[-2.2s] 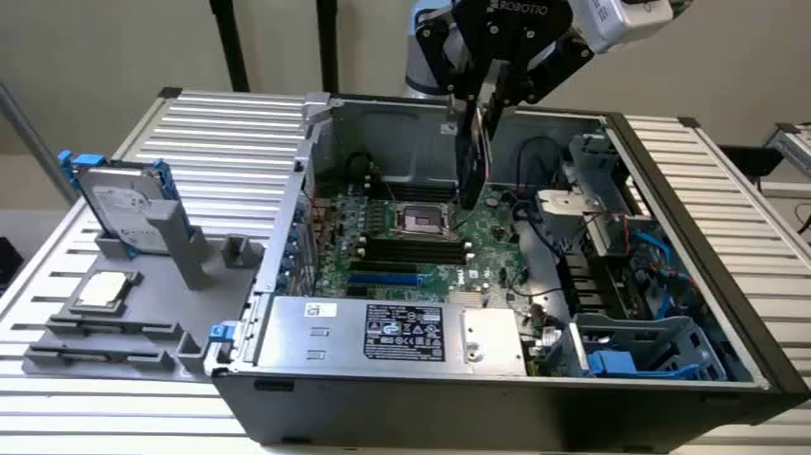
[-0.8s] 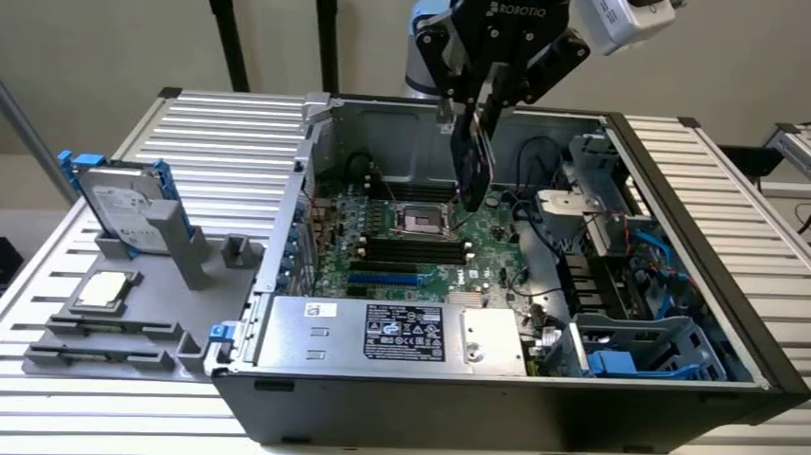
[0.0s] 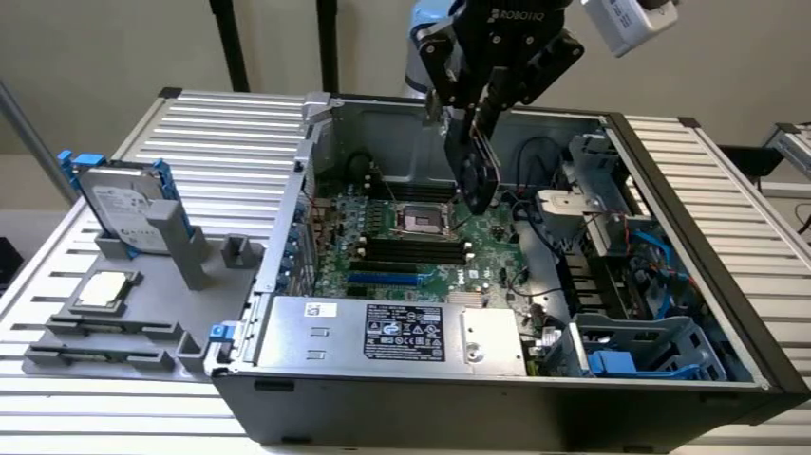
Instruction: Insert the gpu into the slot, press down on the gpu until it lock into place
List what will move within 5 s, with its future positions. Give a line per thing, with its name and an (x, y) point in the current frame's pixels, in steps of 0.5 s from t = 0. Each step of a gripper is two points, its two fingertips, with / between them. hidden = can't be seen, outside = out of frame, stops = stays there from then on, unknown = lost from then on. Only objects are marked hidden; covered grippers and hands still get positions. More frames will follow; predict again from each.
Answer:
graphics card with black cooler: (464, 152) (462, 153) (460, 154) (458, 155) (455, 156) (454, 159) (452, 162) (450, 165) (448, 168) (447, 172) (446, 177)
black Robotiq gripper: (469, 140)/(484, 139) (469, 142)/(484, 139) (469, 144)/(483, 140) (469, 146)/(482, 142) (469, 148)/(481, 144) (469, 150)/(481, 145) (469, 153)/(480, 148) (468, 155)/(478, 150) (468, 158)/(477, 152) (467, 162)/(475, 155) (466, 168)/(474, 160)

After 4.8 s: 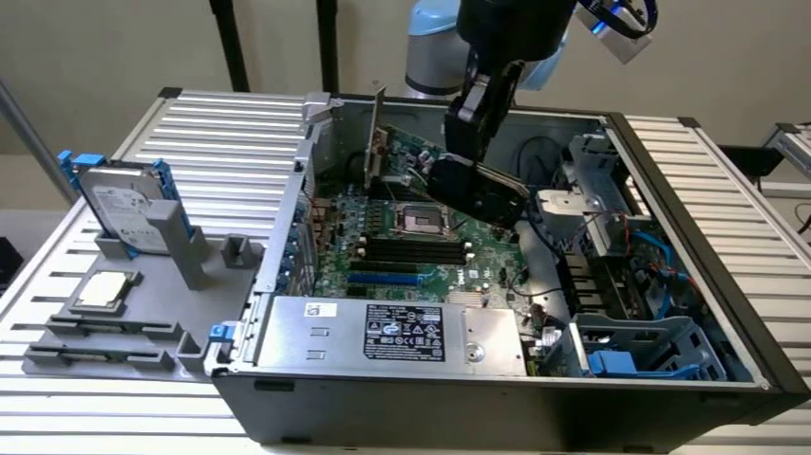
graphics card with black cooler: (446, 174) (445, 179) (443, 184) (440, 186) (437, 188) (432, 192) (427, 198) (421, 205) (414, 211) (399, 217) (385, 223)
black Robotiq gripper: (466, 166)/(474, 158) (466, 171)/(473, 164) (466, 176)/(471, 168) (465, 178)/(469, 170) (463, 180)/(467, 172) (460, 183)/(464, 176) (455, 190)/(457, 182) (450, 196)/(453, 188) (443, 203)/(446, 195) (424, 210)/(426, 203) (407, 217)/(408, 210)

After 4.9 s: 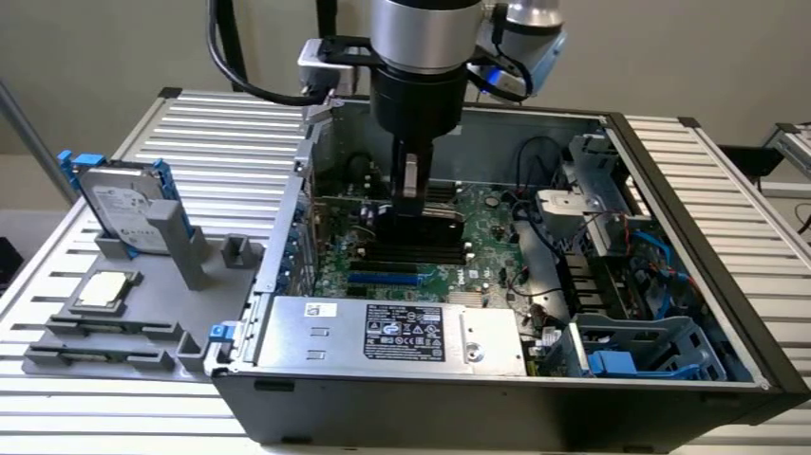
graphics card with black cooler: (385, 222) (384, 227) (382, 233) (380, 238) (379, 241) (379, 245) (378, 248) (377, 250) stops
black Robotiq gripper: (407, 216)/(408, 209) (406, 222)/(407, 214) (404, 227)/(405, 219) (403, 233)/(404, 225) (403, 237)/(404, 229) (402, 241)/(404, 233) (402, 245)/(403, 238) (401, 248)/(403, 240) stops

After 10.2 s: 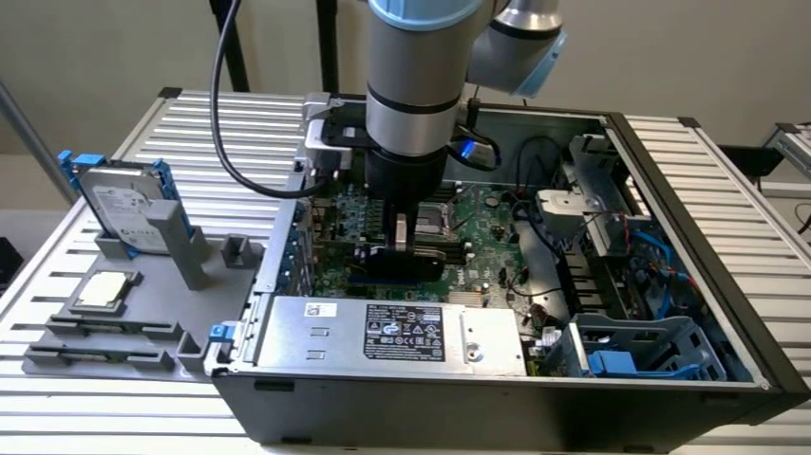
black Robotiq gripper: (399, 259)/(400, 252) (398, 260)/(400, 252) (398, 260)/(399, 253) (398, 261)/(399, 253) (398, 263)/(399, 253) (397, 266)/(399, 251) (397, 263)/(399, 246) (397, 259)/(399, 241) (397, 248)/(400, 229) (399, 232)/(402, 214) (400, 222)/(403, 205)

